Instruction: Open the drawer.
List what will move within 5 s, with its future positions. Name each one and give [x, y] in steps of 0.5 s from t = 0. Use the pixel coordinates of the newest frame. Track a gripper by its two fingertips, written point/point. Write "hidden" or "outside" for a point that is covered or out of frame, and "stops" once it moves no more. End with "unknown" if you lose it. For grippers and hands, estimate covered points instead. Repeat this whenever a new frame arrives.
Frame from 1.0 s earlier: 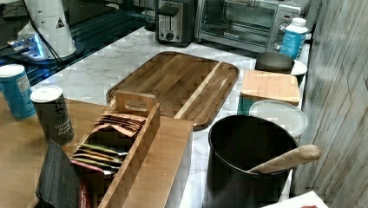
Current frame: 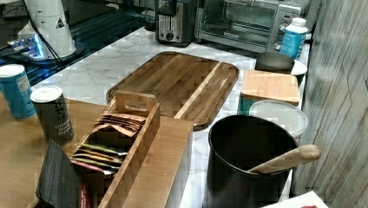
black robot gripper: [173, 15]/[201, 7] [156, 32]/[181, 22] [139, 50]/[160, 37] [123, 67]/[143, 53] [107, 85]/[128, 69] [101, 95]/[122, 79] [103, 101]/[122, 84] [104, 105]/[123, 89] [104, 105]/[124, 88] [104, 104]/[125, 87] [106, 96]/[130, 81]

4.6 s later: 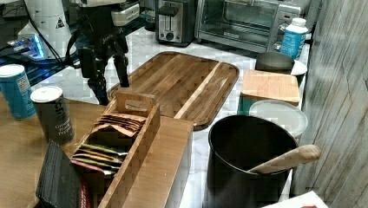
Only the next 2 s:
black robot gripper: [104, 104]/[125, 87] [107, 95]/[132, 79] [110, 85]/[139, 72] [139, 64]/[156, 52] [145, 61]/[159, 49]

